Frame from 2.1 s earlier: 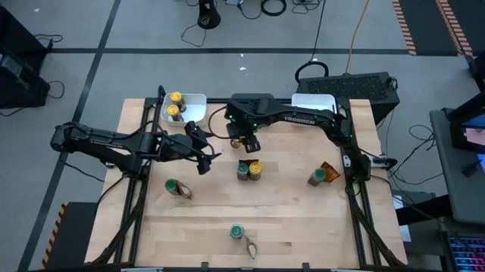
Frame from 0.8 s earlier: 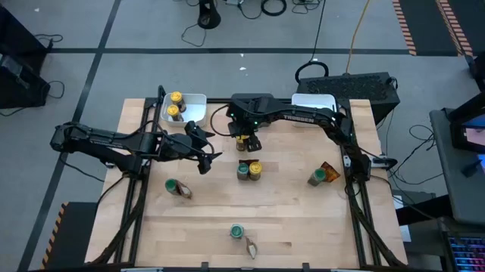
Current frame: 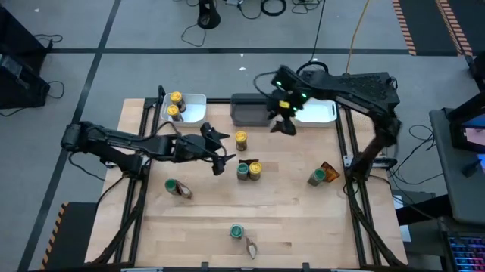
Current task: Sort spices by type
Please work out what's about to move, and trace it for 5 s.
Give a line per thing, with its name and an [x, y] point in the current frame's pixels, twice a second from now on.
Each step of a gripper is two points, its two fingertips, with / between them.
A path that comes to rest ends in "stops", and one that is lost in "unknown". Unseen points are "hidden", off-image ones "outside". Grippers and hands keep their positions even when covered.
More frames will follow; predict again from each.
yellow-lidded spice jar: [241, 141] [241, 141] [241, 141] [241, 141] [241, 141] [241, 141] [241, 141] [223, 123] [206, 105] [199, 95] [198, 94]
robot's left gripper: [231, 135]/[237, 153] [237, 123]/[242, 139] [243, 127]/[248, 143] [242, 126]/[247, 141] [243, 129]/[249, 143] [242, 130]/[247, 144] [243, 132]/[246, 142] [235, 121]/[240, 131] [198, 95]/[207, 101] [190, 92]/[200, 96] [189, 91]/[199, 95]
robot's right gripper: [272, 132]/[270, 121] [288, 161]/[285, 149] [291, 166]/[289, 154] stops

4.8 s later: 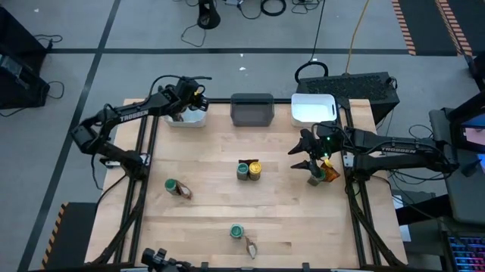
yellow-lidded spice jar: [199, 94] [198, 94] [197, 94] [197, 94] [196, 96] [193, 101] stops
robot's left gripper: [189, 91]/[200, 95] [189, 91]/[199, 95] [189, 92]/[199, 95] [189, 93]/[200, 96] [187, 92]/[198, 95] [188, 94]/[199, 97] [188, 93]/[199, 97] [186, 93]/[200, 98] [187, 85]/[202, 90] [218, 98]/[229, 108] [235, 125]/[242, 140]

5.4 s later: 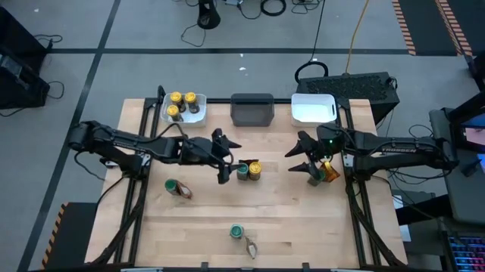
robot's left gripper: [243, 146]/[246, 164] [261, 159]/[261, 178] [265, 165]/[265, 183] [260, 159]/[261, 176] [261, 163]/[262, 180] [261, 162]/[261, 179] [259, 160]/[259, 176] [258, 161]/[257, 178] [258, 161]/[258, 178] [258, 163]/[258, 176] [264, 165]/[264, 177]

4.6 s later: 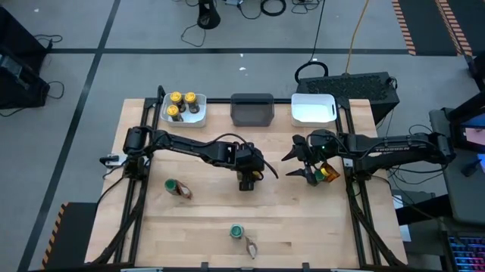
yellow-lidded spice jar: [256, 174] [261, 175] [238, 151] [216, 127] [193, 104] [193, 107] [193, 107] [191, 110] stops
robot's left gripper: [258, 164]/[258, 175] [265, 165]/[264, 177] [256, 136]/[256, 151] [204, 99]/[211, 110] [185, 97]/[195, 104] [187, 101]/[196, 107] [188, 101]/[197, 107] [186, 104]/[196, 110] [186, 105]/[195, 110] [184, 104]/[194, 110] [184, 101]/[196, 108]

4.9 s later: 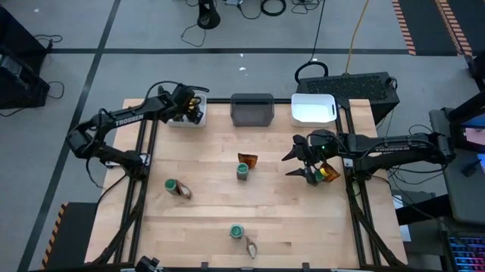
green-lidded spice jar: [242, 172] [242, 172] [242, 172] [242, 172] [242, 172] [242, 172] [242, 172] [242, 172] [245, 152] [246, 127] [242, 98]
robot's left gripper: [183, 103]/[195, 110] [196, 98]/[207, 108] [228, 134]/[232, 150] [247, 163]/[246, 180] [248, 160]/[249, 176] [247, 161]/[248, 177] [247, 162]/[247, 175] [247, 164]/[247, 174] [247, 156]/[247, 167] [247, 113]/[250, 124] [240, 87]/[246, 94]

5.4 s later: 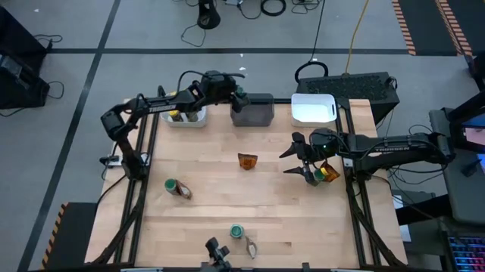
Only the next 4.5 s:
robot's left gripper: [240, 87]/[246, 94] [243, 90]/[249, 97] [241, 92]/[246, 99] [241, 93]/[245, 101] [240, 91]/[243, 99] [239, 95]/[243, 102] [239, 93]/[244, 103] [239, 86]/[245, 98] [238, 98]/[243, 110] [229, 136]/[232, 152]

